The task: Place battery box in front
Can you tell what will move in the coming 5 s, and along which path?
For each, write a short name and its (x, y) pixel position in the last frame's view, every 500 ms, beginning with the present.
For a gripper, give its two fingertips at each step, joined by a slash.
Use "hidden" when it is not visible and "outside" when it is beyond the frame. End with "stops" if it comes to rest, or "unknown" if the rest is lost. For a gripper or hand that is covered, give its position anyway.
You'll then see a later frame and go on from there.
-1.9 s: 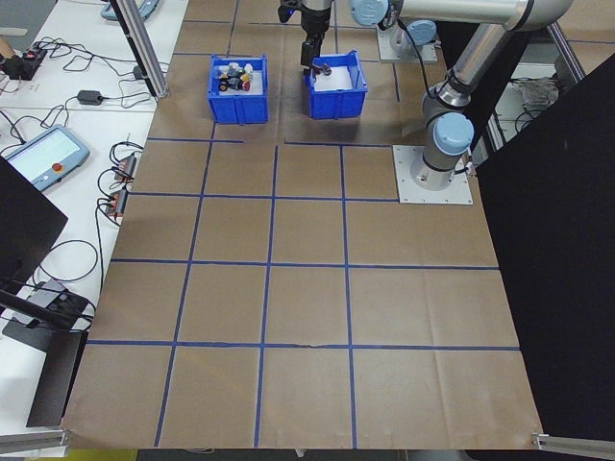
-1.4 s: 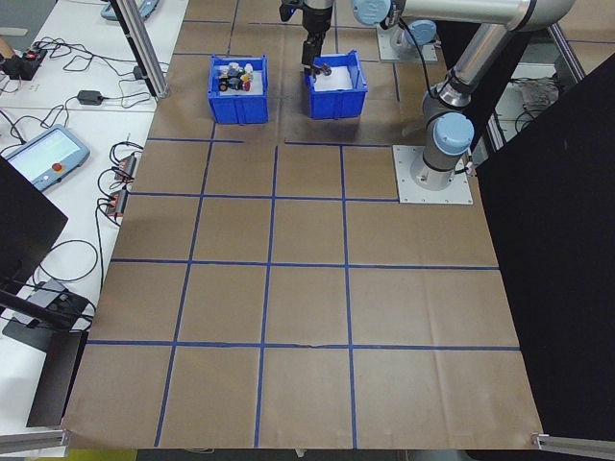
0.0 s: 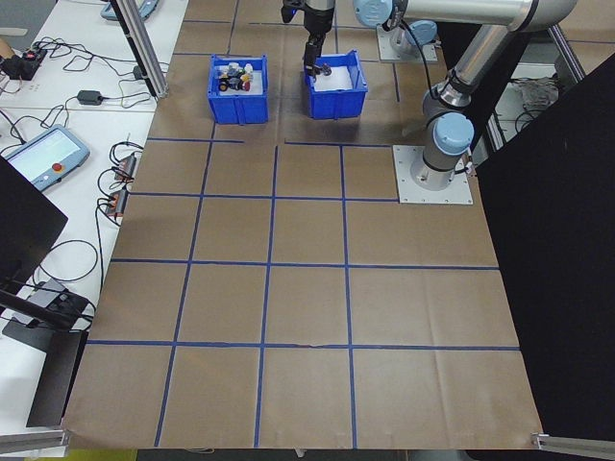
blue bin with colorful buttons: (237, 88) (237, 88) (237, 88) (237, 88) (237, 88) (237, 88) (237, 88) (237, 88) (235, 84) (231, 76) (234, 56)
blue bin with dark batteries: (335, 85) (335, 85) (335, 85) (335, 85) (335, 85) (334, 85) (332, 86) (329, 86) (328, 87) (328, 88) (309, 87)
robot's left gripper: (309, 74)/(317, 58) (317, 74)/(318, 55) (352, 82)/(339, 66) (374, 73)/(351, 66) (376, 71)/(352, 70) (370, 71)/(348, 71) (362, 79)/(349, 79) (350, 79)/(350, 79) (347, 75)/(347, 75) (349, 78)/(349, 78) (351, 84)/(351, 84)
robot's right gripper: outside outside (256, 21)/(241, 12) (269, 52)/(245, 49) (275, 61)/(251, 64) (273, 70)/(250, 73) (273, 81)/(251, 84) (271, 84)/(256, 86) (264, 83)/(263, 83) (258, 69)/(258, 69) (244, 34)/(244, 34)

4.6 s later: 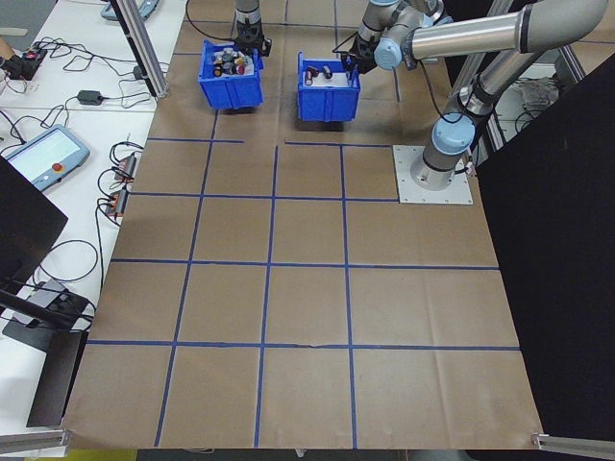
blue bin with colorful buttons: (231, 75) (235, 51) (240, 27) (244, 4) hidden (299, 4) (303, 4) (309, 5) (315, 6) (319, 22) (322, 38)
blue bin with dark batteries: (328, 88) (304, 87) (281, 85) (257, 83) (241, 77) (233, 76) (234, 78) (239, 81) (244, 84) stops
robot's left gripper: (350, 80)/(350, 80) (350, 86)/(350, 86) (330, 89)/(330, 89) (289, 78)/(289, 78) (266, 70)/(266, 70) (257, 67)/(257, 67) (261, 69)/(261, 69) (270, 72)/(264, 71) (279, 74)/(257, 70) (280, 67)/(258, 61) (284, 69)/(265, 58)
robot's right gripper: (255, 63)/(255, 63) (242, 26)/(242, 26) outside outside outside outside (317, 1)/(317, 1) (328, 5)/(328, 5) (332, 8)/(332, 8) (336, 17)/(336, 17) (344, 30)/(344, 30)

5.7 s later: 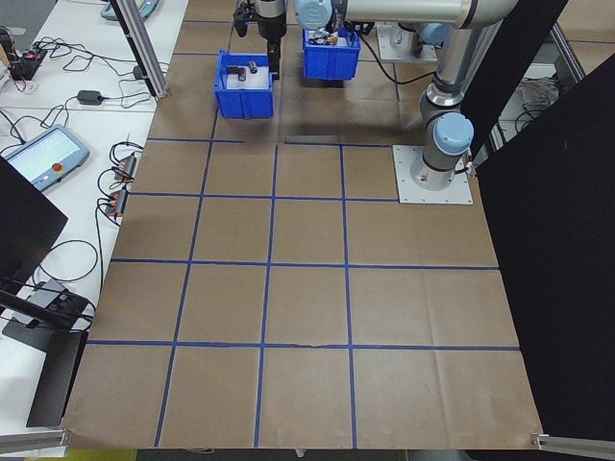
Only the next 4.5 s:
blue bin with colorful buttons: (331, 50) (331, 60) (331, 70) (330, 78) stops
robot's right gripper: (351, 42)/(351, 42) (350, 58)/(350, 58) (351, 69)/(351, 69) (363, 69)/(341, 67) (354, 55)/(332, 50) (337, 15)/(316, 6) outside outside outside outside

